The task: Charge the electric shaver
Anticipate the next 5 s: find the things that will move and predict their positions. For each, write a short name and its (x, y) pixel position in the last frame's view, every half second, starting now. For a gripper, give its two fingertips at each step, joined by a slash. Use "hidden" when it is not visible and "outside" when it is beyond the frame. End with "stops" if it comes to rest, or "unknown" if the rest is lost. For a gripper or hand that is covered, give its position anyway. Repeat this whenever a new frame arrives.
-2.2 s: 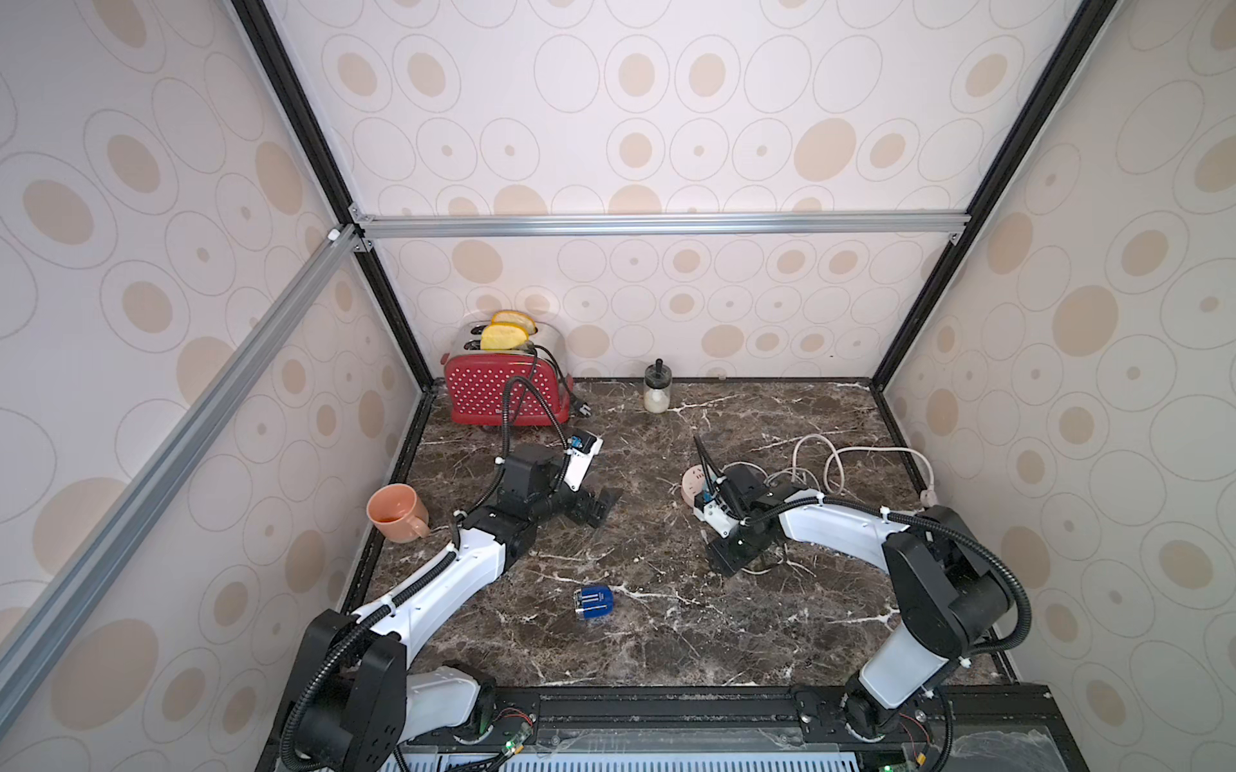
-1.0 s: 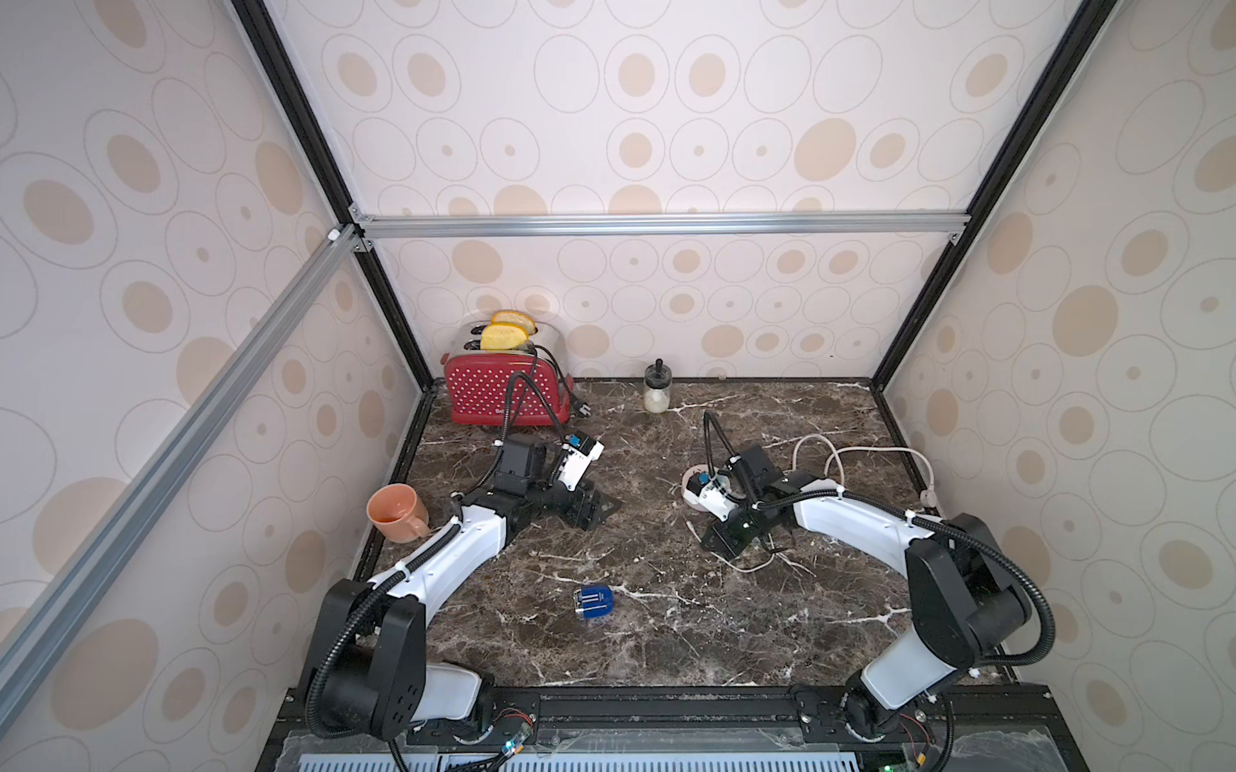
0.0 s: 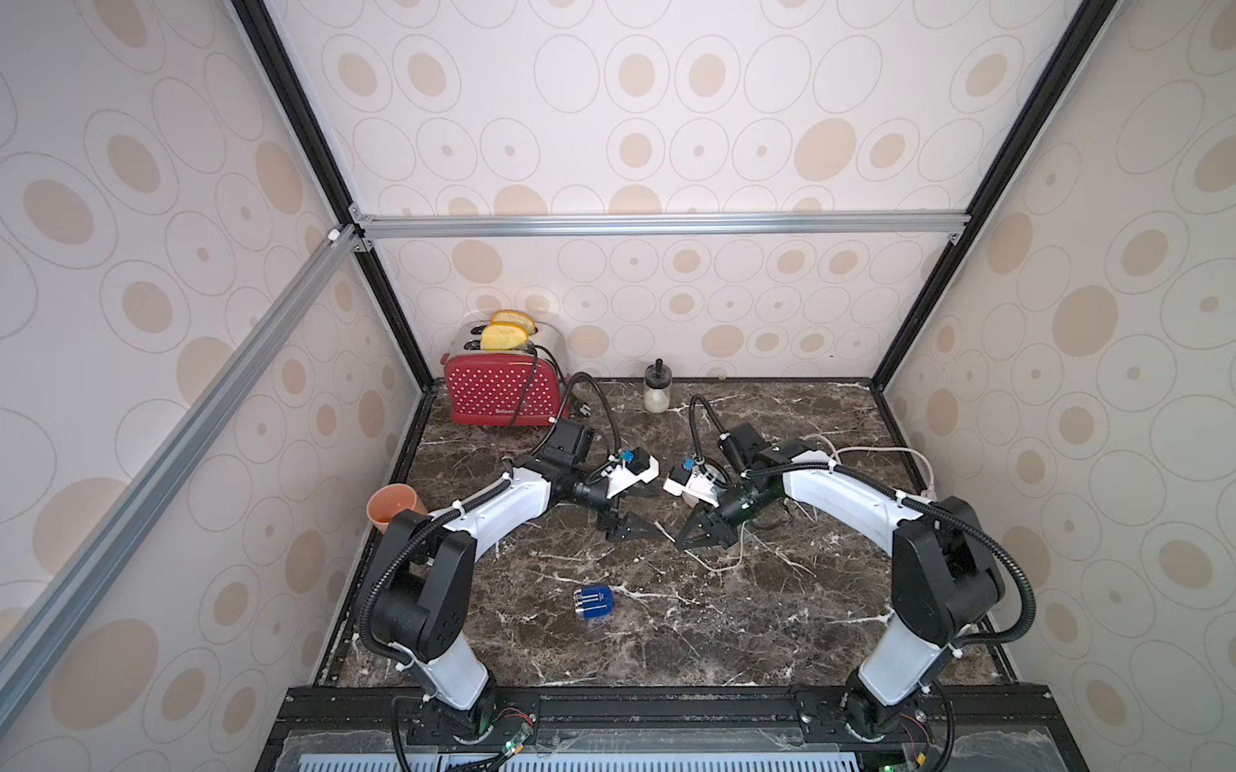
robot's left gripper: (660, 496)/(660, 533) (664, 515)/(661, 545) (665, 525)/(663, 534) (663, 527)/(662, 528) (665, 524)/(665, 525) (662, 516)/(661, 537) (658, 522)/(657, 538) stops
robot's right gripper: (678, 546)/(678, 545) (676, 538)/(676, 537) (675, 534)/(675, 534) (678, 538)/(680, 530) (671, 534)/(677, 515) (670, 531)/(671, 529) (675, 540)/(676, 539) (675, 540)/(676, 539) (674, 539)/(675, 536) (664, 533)/(667, 522) (662, 532)/(665, 521)

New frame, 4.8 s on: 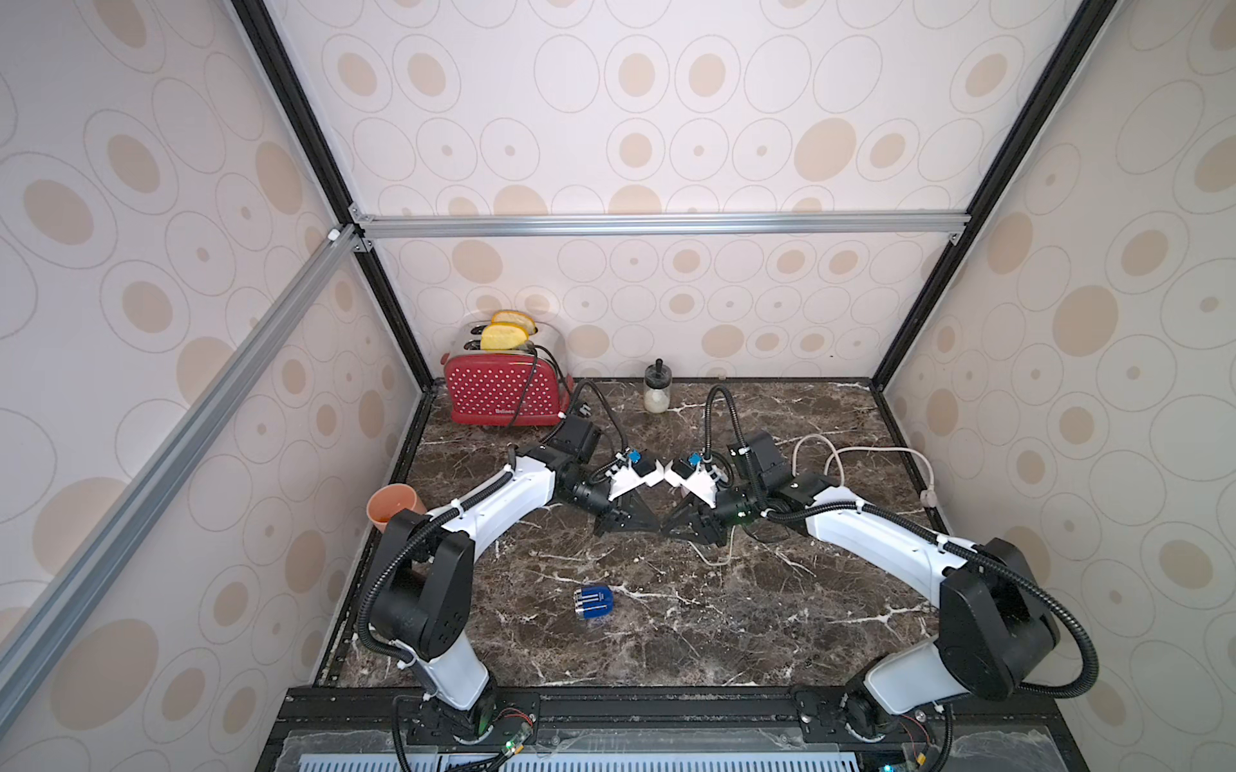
thin white charging cable: (730, 527) (730, 527) (730, 527) (730, 527) (737, 529) (745, 530) (745, 534) (745, 537) (752, 534) (758, 532) (763, 533)
robot's left gripper: (659, 526)/(658, 528) (659, 526)/(659, 528) (659, 526)/(659, 528) (658, 524)/(658, 527) (630, 504)/(633, 531) (620, 554)/(624, 585) (597, 574)/(603, 607) (595, 572)/(600, 605) (594, 583)/(598, 615) stops
robot's right gripper: (663, 532)/(665, 522) (662, 532)/(665, 521) (663, 532)/(666, 523) (664, 529)/(665, 528) (676, 533)/(676, 532) (690, 538)/(690, 536) (688, 556)/(688, 555) (685, 556)/(686, 555) (697, 551)/(698, 550) stops

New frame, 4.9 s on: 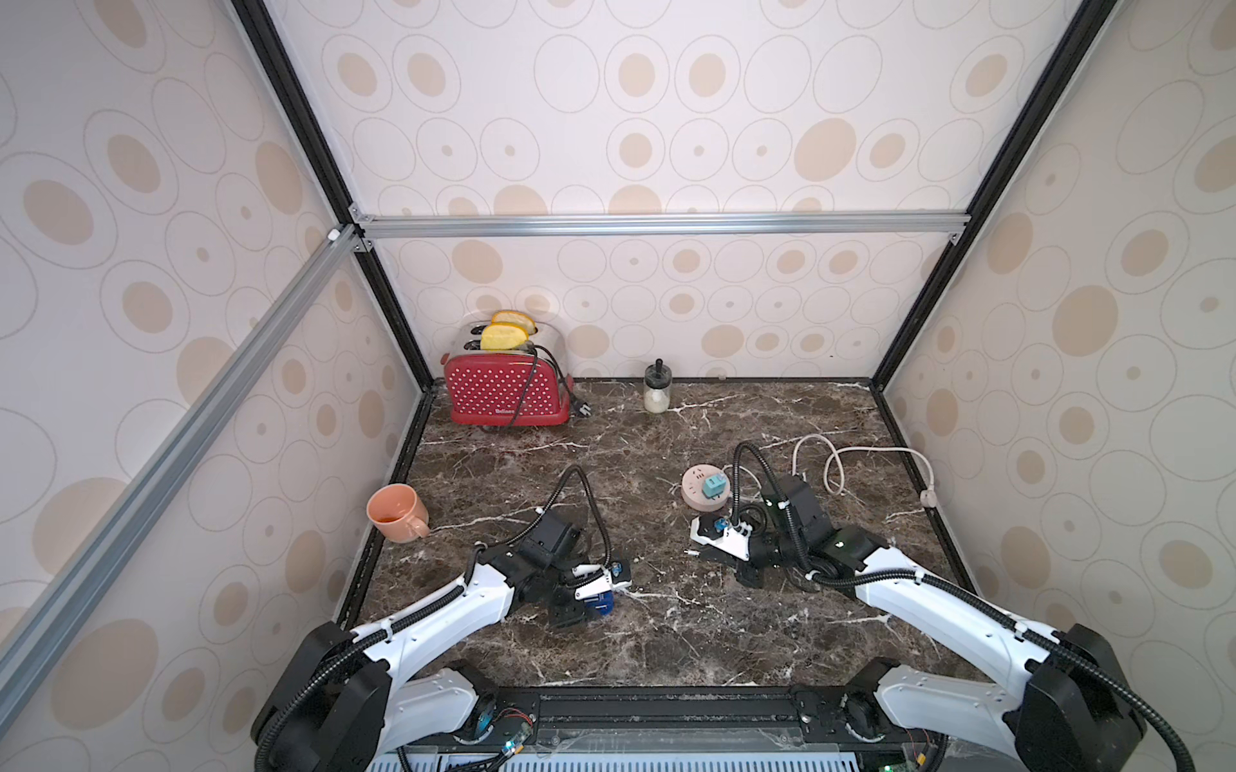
blue electric shaver: (595, 602) (598, 599) (601, 596) (604, 592) (611, 576) (628, 560) (639, 561) (641, 558) stops
robot's left gripper: (593, 582)/(598, 617) (594, 585)/(598, 613) (598, 578)/(602, 611) (596, 577)/(601, 611) (599, 575)/(603, 605) (629, 536)/(630, 563) (636, 557)/(630, 580) (639, 553)/(632, 574) (639, 546)/(634, 567) stops
robot's right gripper: (702, 554)/(702, 553) (702, 551)/(702, 550) (701, 562)/(701, 560) (699, 564)/(699, 563) (697, 564)/(697, 563) (697, 546)/(697, 545) (685, 529)/(685, 528) stops

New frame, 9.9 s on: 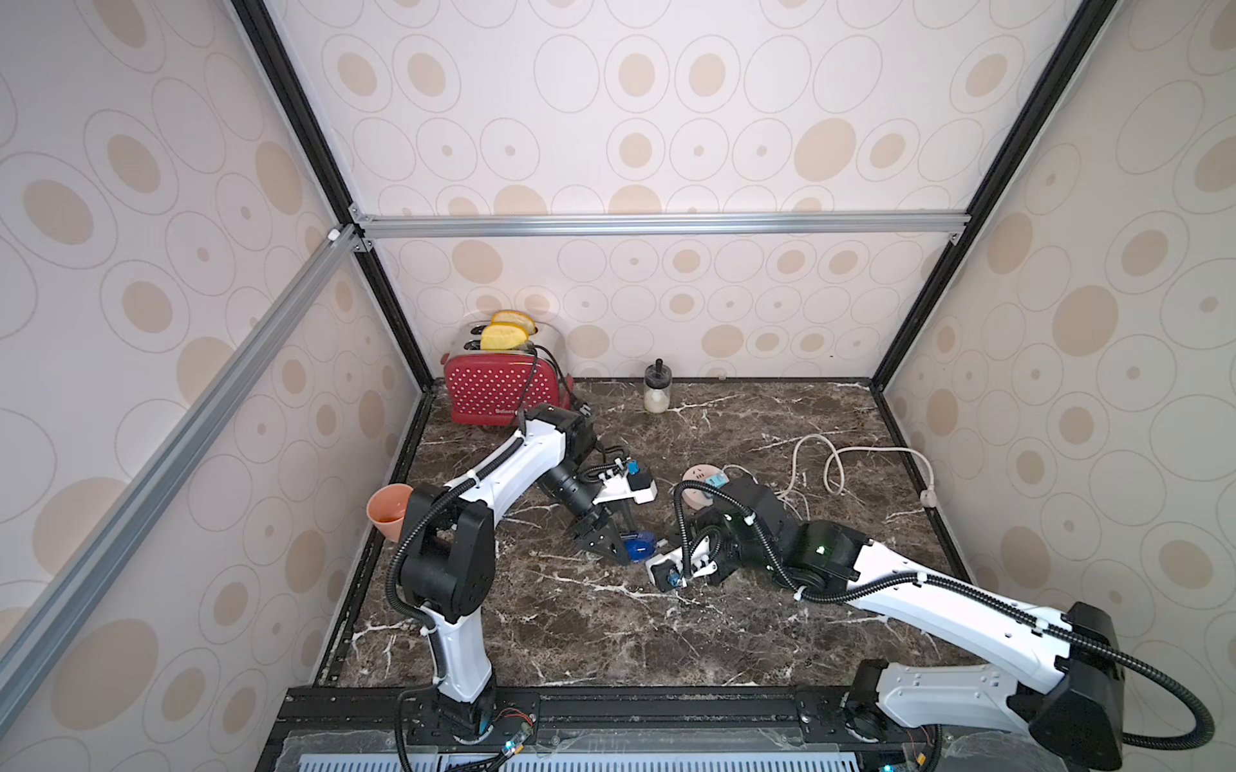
blue electric shaver: (637, 548) (637, 545) (636, 540) (628, 549) (624, 556) hidden (616, 562) stops
robot's left gripper: (636, 542)/(628, 562) (636, 540)/(629, 558) (634, 537)/(632, 555) (617, 549)/(629, 570) (604, 548)/(624, 564) (599, 538)/(633, 564) (640, 526)/(652, 568) (657, 504)/(668, 545) (666, 532)/(667, 534) (669, 530)/(670, 548) (662, 529)/(662, 549)
robot's right gripper: (671, 538)/(670, 536) (665, 539)/(665, 538) (671, 536)/(671, 535) (691, 549)/(691, 548) (692, 553)/(693, 551) (694, 559)/(695, 558) (688, 540)/(688, 539) stops

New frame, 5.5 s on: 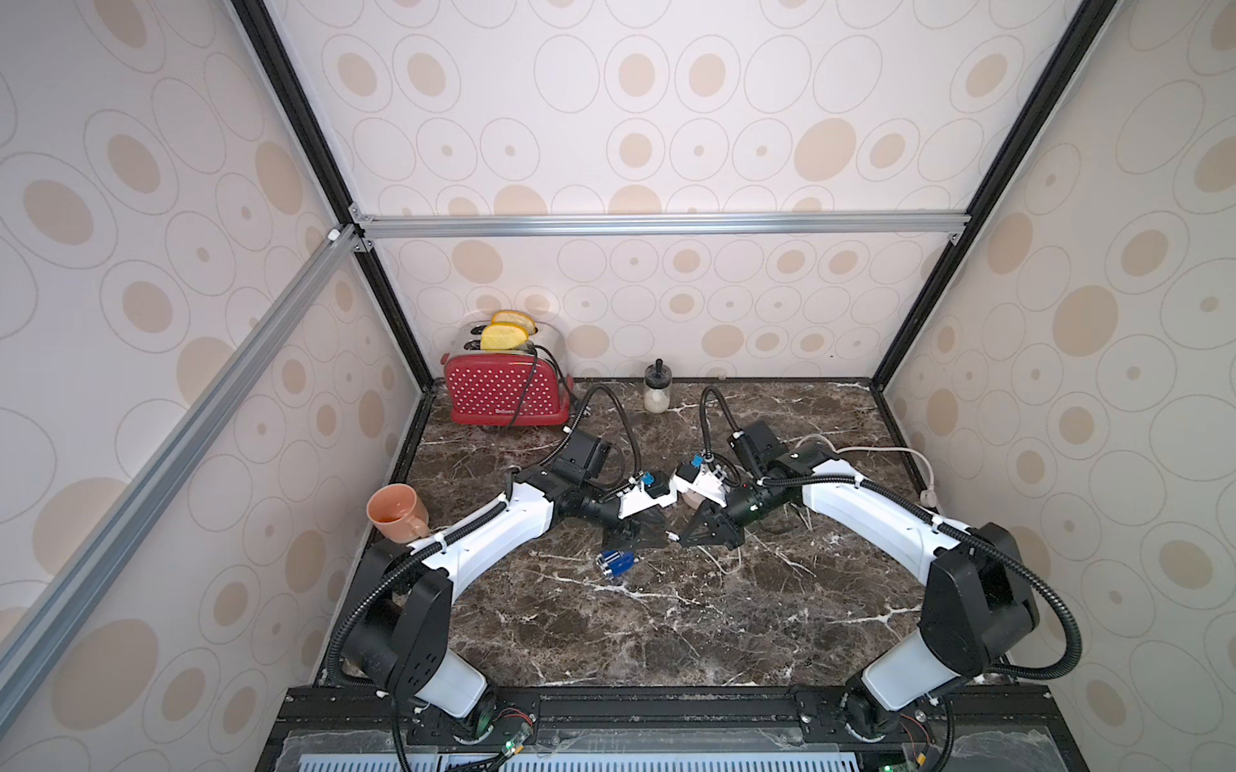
robot's left gripper: (665, 522)/(665, 543) (669, 529)/(669, 539) (670, 533)/(670, 535) (673, 527)/(673, 529) (674, 528)/(674, 529) (676, 526)/(676, 527) (676, 526)/(676, 527) (677, 526)/(678, 527) (678, 524)/(678, 524) (671, 524)/(676, 533) (623, 531)/(631, 555)
robot's right gripper: (681, 542)/(682, 542) (677, 539)/(678, 538) (679, 543)/(682, 530) (693, 544)/(704, 509) (683, 530)/(688, 509) (680, 527)/(682, 517) (680, 523)/(680, 522) (680, 527)/(684, 512) (682, 522)/(683, 519) (686, 519)/(687, 516) (698, 529)/(698, 526)

